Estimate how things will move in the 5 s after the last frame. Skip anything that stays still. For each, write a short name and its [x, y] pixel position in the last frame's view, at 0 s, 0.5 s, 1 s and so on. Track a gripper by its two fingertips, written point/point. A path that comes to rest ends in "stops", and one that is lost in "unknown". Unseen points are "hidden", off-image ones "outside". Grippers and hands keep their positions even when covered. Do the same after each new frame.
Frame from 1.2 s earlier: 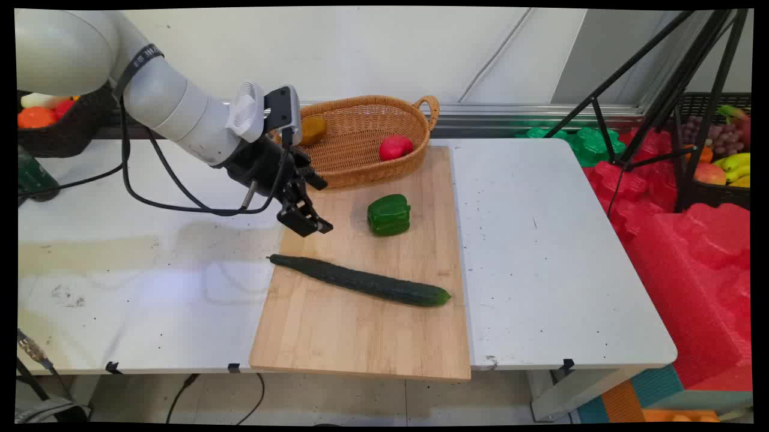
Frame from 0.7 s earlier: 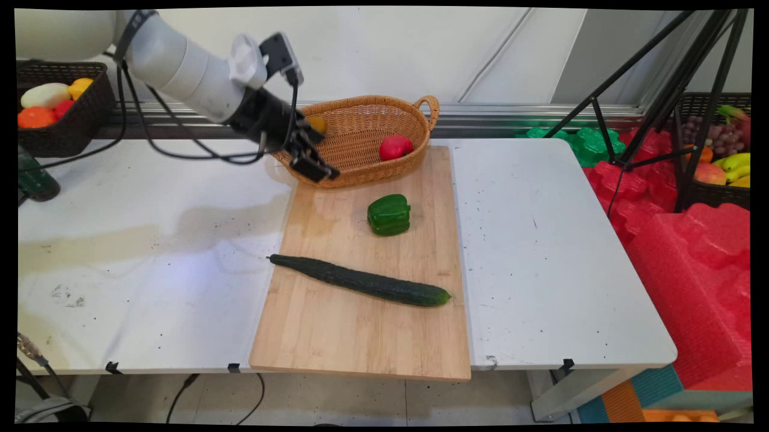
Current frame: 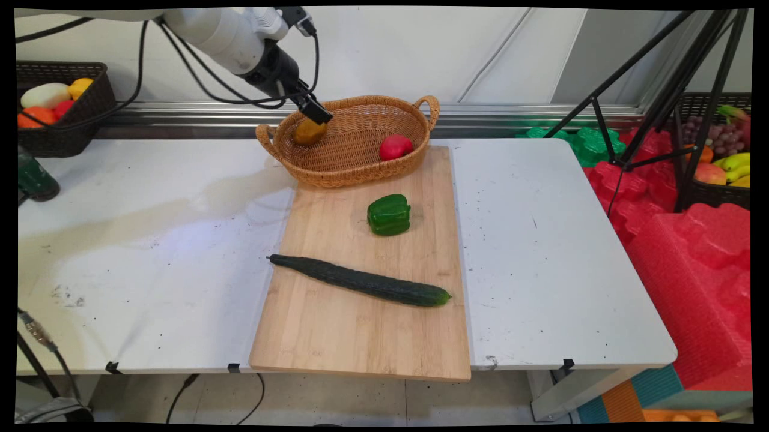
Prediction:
yellow-brown potato: [310, 130] [310, 130] [310, 130] [310, 131] [316, 119] [322, 123] [330, 146] [338, 169] [342, 202] [345, 224] [347, 233]
black robot gripper: [327, 120]/[314, 101] [324, 125]/[305, 108] [328, 138]/[306, 118] [330, 142]/[309, 123] [330, 129]/[314, 109] [333, 134]/[319, 112] [338, 159]/[327, 135] [343, 185]/[334, 157] [343, 218]/[336, 189] [345, 238]/[340, 210] [348, 247]/[344, 218]

